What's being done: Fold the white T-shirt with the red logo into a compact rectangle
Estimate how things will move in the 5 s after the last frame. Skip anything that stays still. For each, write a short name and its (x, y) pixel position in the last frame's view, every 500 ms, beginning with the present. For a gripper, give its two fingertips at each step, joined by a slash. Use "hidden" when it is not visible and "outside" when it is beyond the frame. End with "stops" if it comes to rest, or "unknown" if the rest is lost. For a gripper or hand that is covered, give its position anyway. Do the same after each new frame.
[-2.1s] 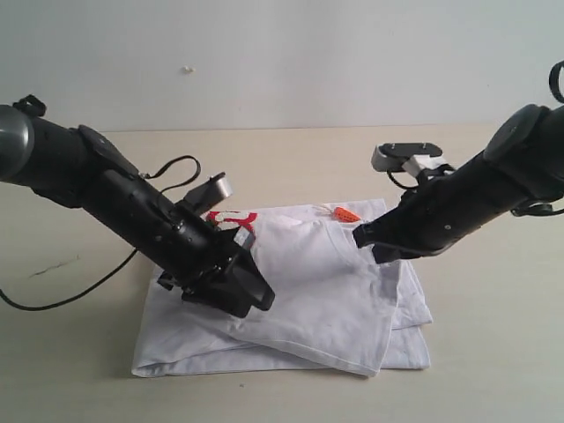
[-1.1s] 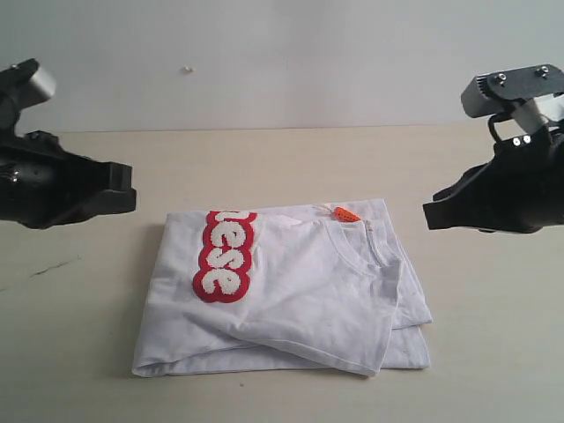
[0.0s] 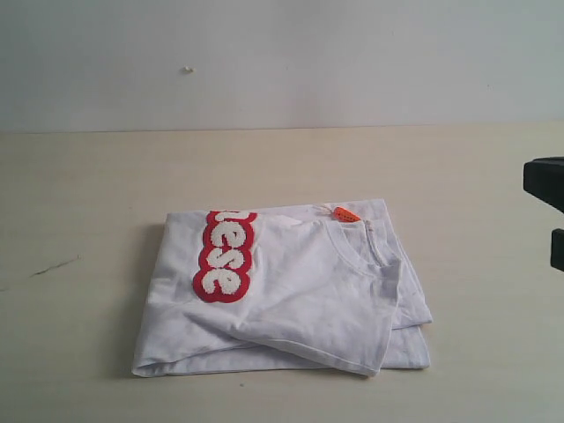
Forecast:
robot's right gripper: (526, 175)/(527, 175) (530, 173)/(531, 172) (530, 173)/(531, 172) (530, 173)/(531, 172) (530, 173)/(531, 172) (530, 173)/(531, 172) (530, 173)/(531, 172) (530, 173)/(531, 172) (530, 173)/(531, 172) (527, 170)/(528, 169) outside

